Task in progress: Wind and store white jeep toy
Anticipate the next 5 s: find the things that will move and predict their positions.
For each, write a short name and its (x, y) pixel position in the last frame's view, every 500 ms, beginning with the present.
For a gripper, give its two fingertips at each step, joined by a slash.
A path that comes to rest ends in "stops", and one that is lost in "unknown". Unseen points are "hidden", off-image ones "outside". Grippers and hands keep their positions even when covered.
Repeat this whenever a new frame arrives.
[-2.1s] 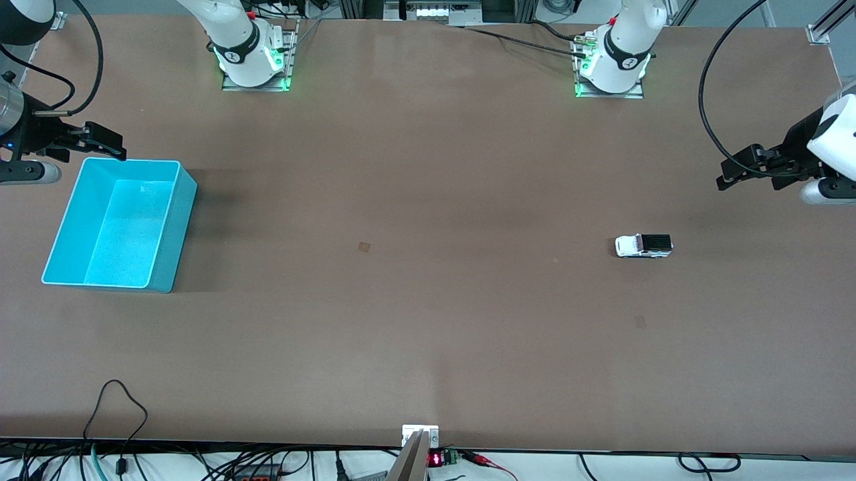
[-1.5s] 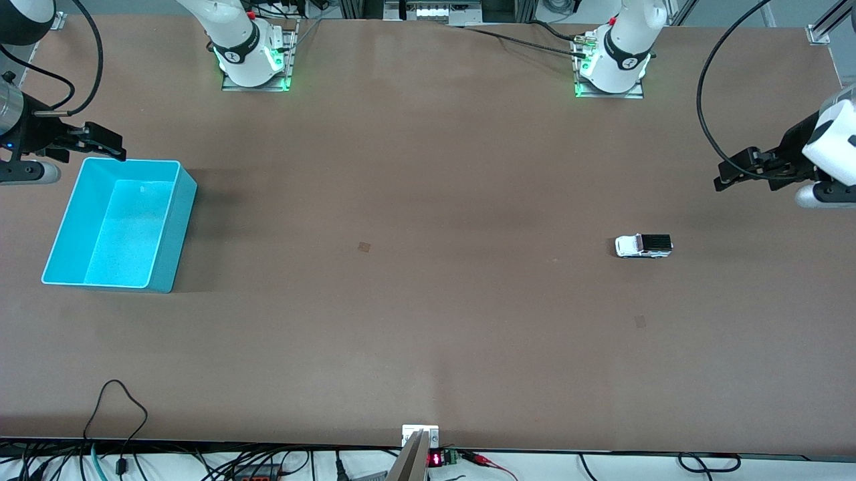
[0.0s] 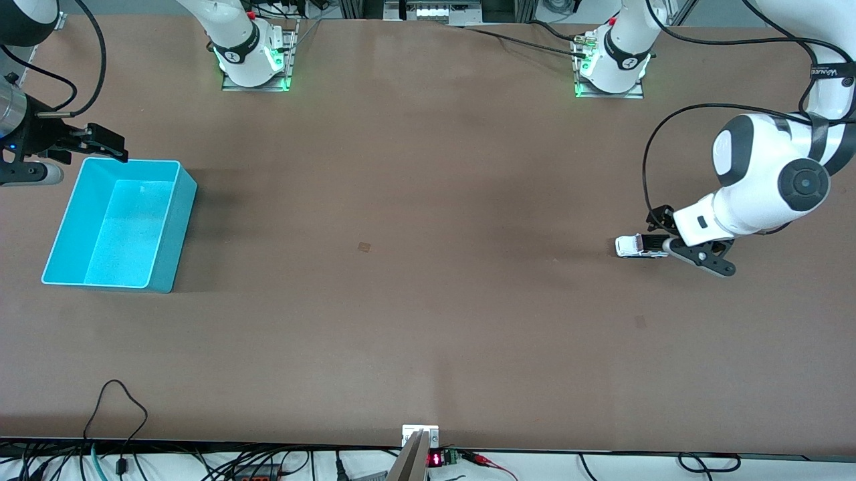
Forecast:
robot's left gripper: (651, 227)/(687, 245) (658, 227)/(683, 258) (651, 228)/(664, 262) (654, 229)/(660, 264) (649, 228)/(656, 261) (647, 231)/(651, 262) stops

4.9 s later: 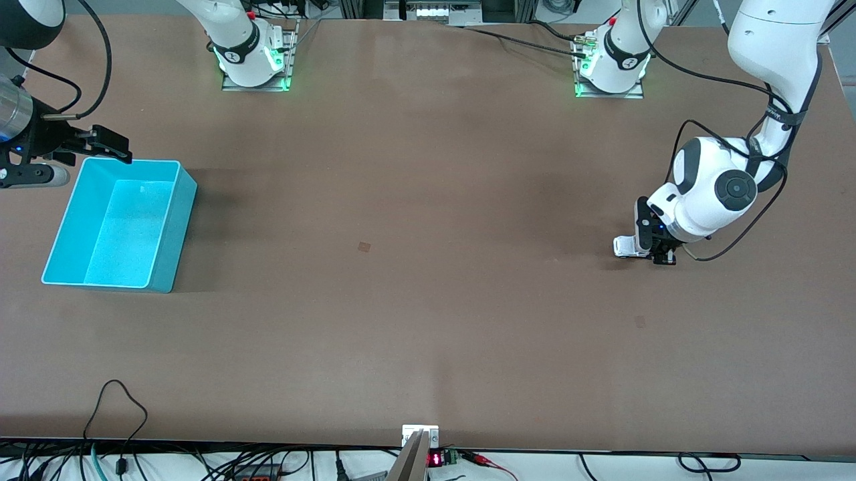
white toy jeep: (642, 246) (647, 247) (658, 248) (668, 249) (677, 250) (684, 250) (695, 250) (708, 251) (703, 253) (671, 249) (616, 239)
robot's left gripper: (648, 238)/(649, 256) (653, 239)/(655, 257) (663, 240)/(666, 258) (674, 241)/(677, 259) (683, 241)/(686, 259) (691, 242)/(694, 260) (701, 242)/(703, 260) (715, 243)/(718, 261) (716, 246)/(719, 270) (725, 242)/(728, 277) (728, 241)/(731, 277)

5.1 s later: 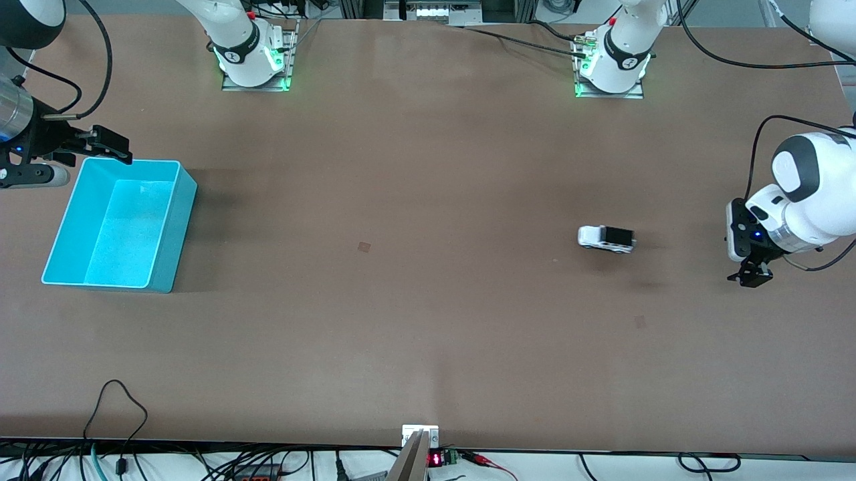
white toy jeep: (607, 238) (539, 227) (469, 215) (404, 205) (366, 198) (333, 193) (324, 191) stops
robot's left gripper: (727, 242)/(730, 278) (720, 246)/(721, 282) (713, 248)/(713, 284) (708, 249)/(708, 285) (706, 250)/(707, 286) (678, 245)/(683, 283) (659, 239)/(683, 274) (671, 241)/(711, 262) (698, 241)/(746, 245) (715, 219)/(764, 218) (721, 205)/(771, 205)
robot's right gripper: (76, 161)/(128, 159) (77, 161)/(128, 159) (77, 161)/(128, 159) (77, 162)/(129, 160) (80, 163)/(130, 161) (80, 163)/(130, 161) (81, 163)/(132, 161) (87, 165)/(137, 163) (92, 163)/(142, 159) (101, 164)/(151, 158) (144, 167)/(189, 152)

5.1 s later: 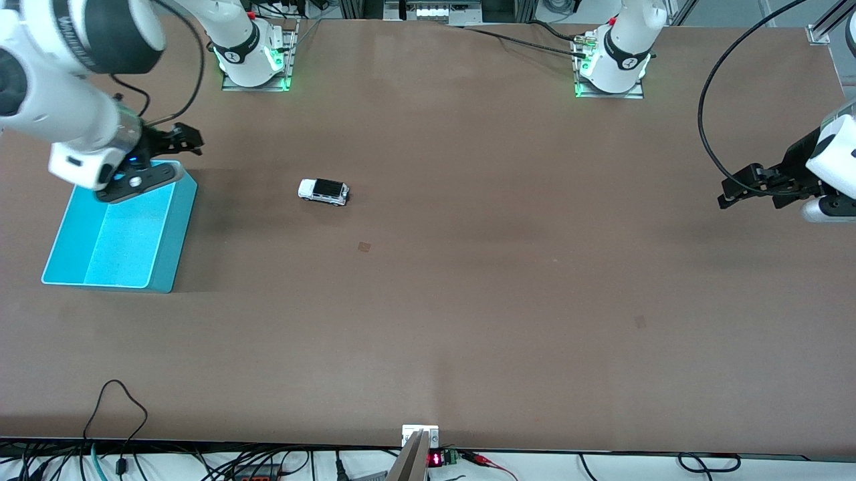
white toy jeep: (324, 191) (324, 191) (324, 191) (324, 191) (324, 191) (324, 191) (324, 191) (318, 200) (280, 214) (202, 217) (151, 216)
robot's right gripper: (153, 167)/(196, 151) (205, 171)/(237, 143) (247, 182)/(273, 155) (289, 181)/(308, 153) (307, 193)/(324, 165) (317, 198)/(331, 170) (321, 199)/(332, 177) (315, 205)/(323, 190) (287, 217)/(302, 204) (180, 217)/(202, 210) (118, 208)/(140, 207)

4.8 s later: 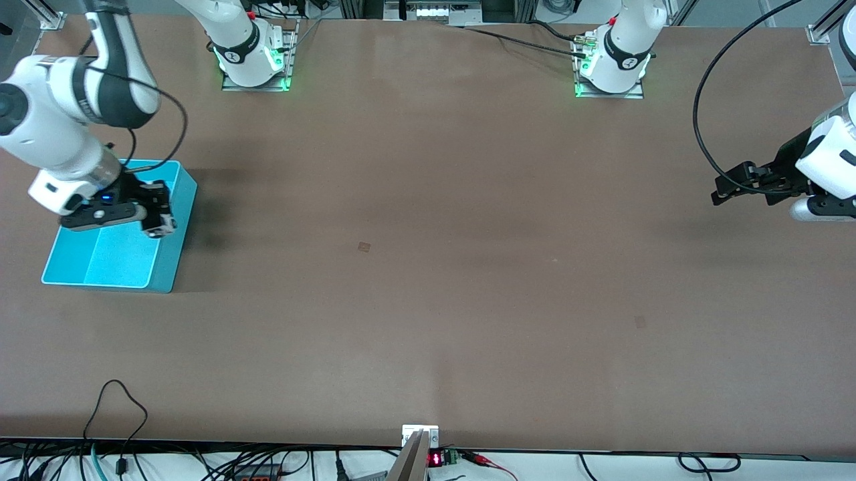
white toy jeep: (155, 215) (146, 216) (137, 217) stops
robot's left gripper: (715, 200)/(764, 200) (716, 199)/(765, 199) (713, 198)/(762, 199) (716, 199)/(765, 199) (714, 193)/(763, 194) (720, 186)/(771, 189) (720, 182)/(770, 184) (717, 175)/(767, 177) (716, 169)/(766, 172) stops
robot's right gripper: (142, 214)/(164, 210) (106, 206)/(127, 207) (114, 219)/(134, 221) (125, 222)/(144, 224) (127, 223)/(149, 225) (121, 224)/(153, 228) (91, 225)/(129, 229) (37, 219)/(82, 223) (29, 182)/(77, 182) (28, 160)/(79, 160) (32, 156)/(83, 156)

